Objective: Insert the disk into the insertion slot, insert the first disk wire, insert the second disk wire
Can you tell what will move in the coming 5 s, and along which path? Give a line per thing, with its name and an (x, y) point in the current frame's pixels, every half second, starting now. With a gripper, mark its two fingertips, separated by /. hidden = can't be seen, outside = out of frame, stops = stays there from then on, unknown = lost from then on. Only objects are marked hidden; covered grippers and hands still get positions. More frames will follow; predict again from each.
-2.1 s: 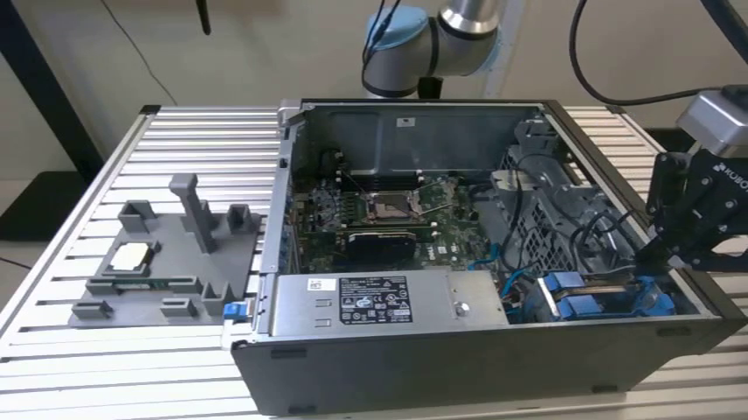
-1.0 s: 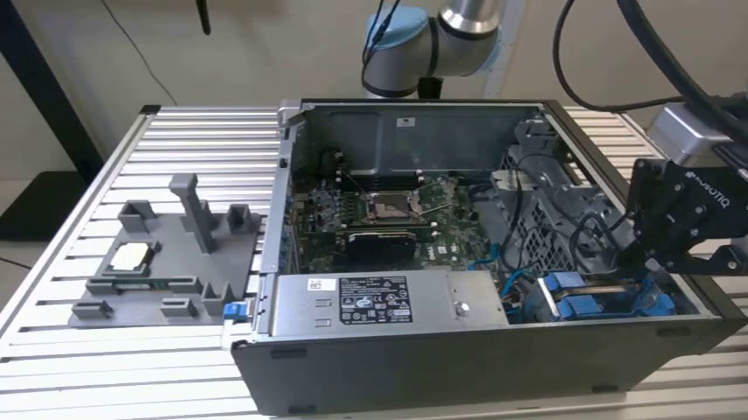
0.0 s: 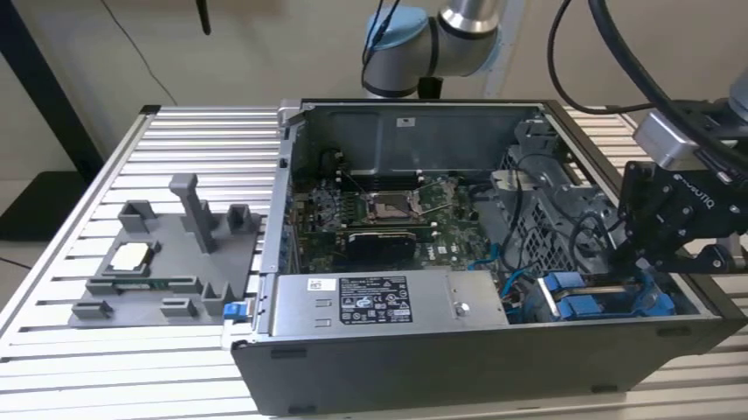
gripper: (620, 264)/(625, 272) (619, 264)/(625, 272) (619, 266)/(624, 274) (616, 269)/(622, 277) (623, 255)/(632, 269) (629, 246)/(639, 260) (633, 240)/(643, 254) (640, 239)/(651, 253) (650, 234)/(661, 248) (653, 225)/(664, 238) (646, 215)/(657, 228)

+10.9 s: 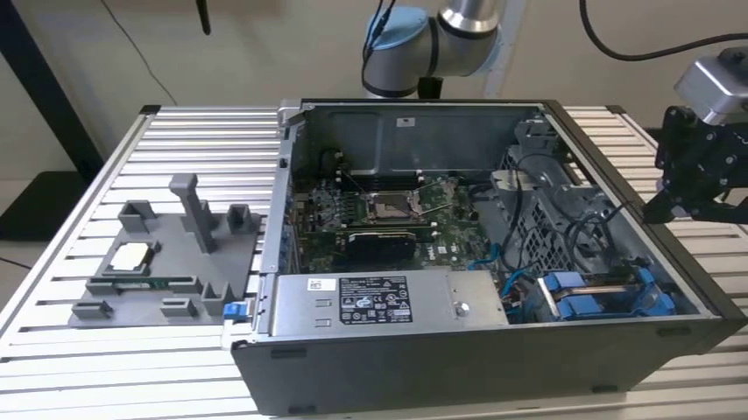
black disk power cable: (594, 225) (593, 224) (591, 223) (588, 222) (586, 220) (583, 220) (580, 220) stops
gripper: (654, 212)/(657, 218) (652, 212)/(656, 217) (649, 211)/(652, 216) (643, 211)/(647, 217) (637, 211)/(641, 217) (630, 212)/(634, 217) (623, 212)/(627, 218) (617, 213)/(620, 218) stops

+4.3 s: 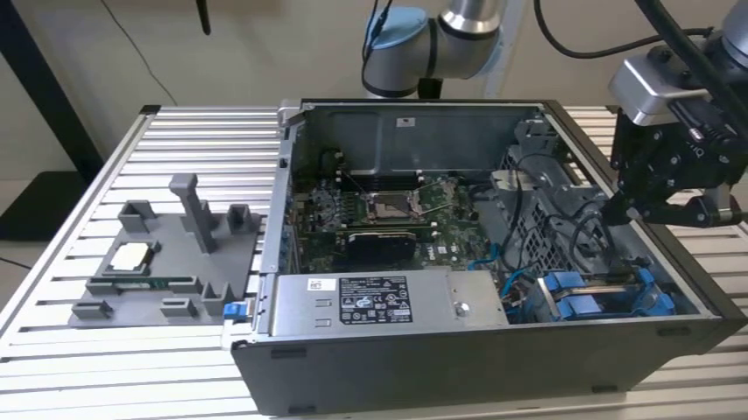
gripper: (613, 214)/(616, 219) (612, 214)/(615, 219) (612, 214)/(615, 219) (614, 217)/(618, 223) (617, 224)/(621, 229) (611, 228)/(615, 234) (604, 231)/(608, 237) (597, 235)/(601, 240) (594, 241)/(598, 247) stops

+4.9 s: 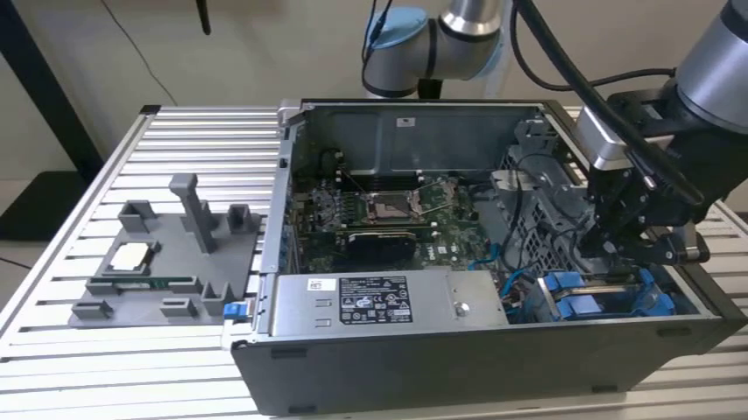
black disk power cable: (572, 234) (572, 236) (573, 237) (574, 238) (575, 239) (577, 241) (579, 243) stops
gripper: (592, 246)/(596, 251) (592, 247)/(595, 252) (593, 248)/(596, 253) (596, 250)/(599, 256) (600, 255)/(603, 261) (604, 260)/(607, 265) (605, 264)/(608, 270) stops

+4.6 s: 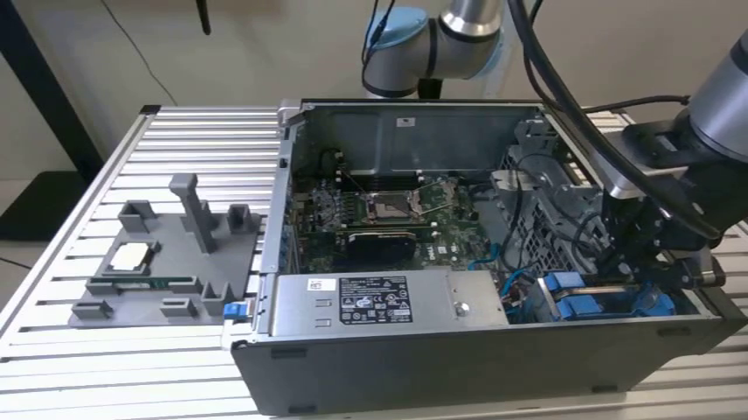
gripper: (607, 267)/(611, 273) (607, 268)/(610, 273) (607, 268)/(611, 273) (606, 267)/(610, 272) (606, 267)/(609, 272) (605, 268)/(608, 275) (605, 262)/(612, 274) (610, 255)/(617, 268) (614, 250)/(621, 262) (617, 245)/(625, 258) (618, 245)/(626, 257)

